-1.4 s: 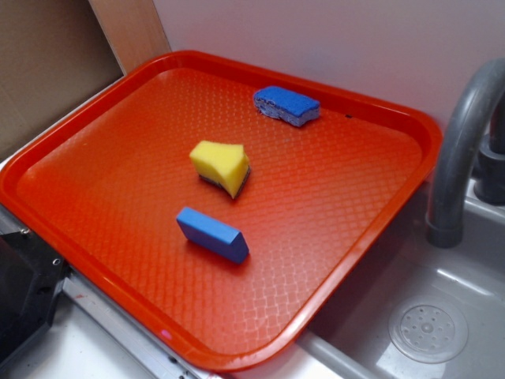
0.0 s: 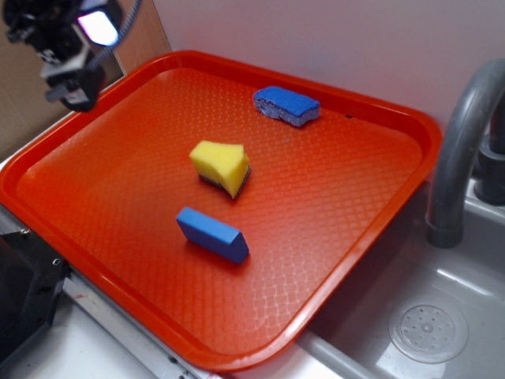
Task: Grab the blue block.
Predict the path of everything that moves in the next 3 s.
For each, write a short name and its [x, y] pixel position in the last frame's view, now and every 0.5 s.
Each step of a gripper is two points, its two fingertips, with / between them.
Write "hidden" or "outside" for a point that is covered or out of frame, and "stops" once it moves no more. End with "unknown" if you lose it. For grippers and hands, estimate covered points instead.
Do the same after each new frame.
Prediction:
blue rectangular block: [212, 235] [212, 235] [212, 235] [212, 235] [211, 236] [207, 233] [199, 213]
robot's right gripper: [124, 37]/[111, 84] [186, 84]/[144, 134] [200, 130]/[154, 181] [222, 193]/[174, 242] [223, 217]/[180, 269] [211, 227]/[191, 258] [173, 148]/[164, 176]

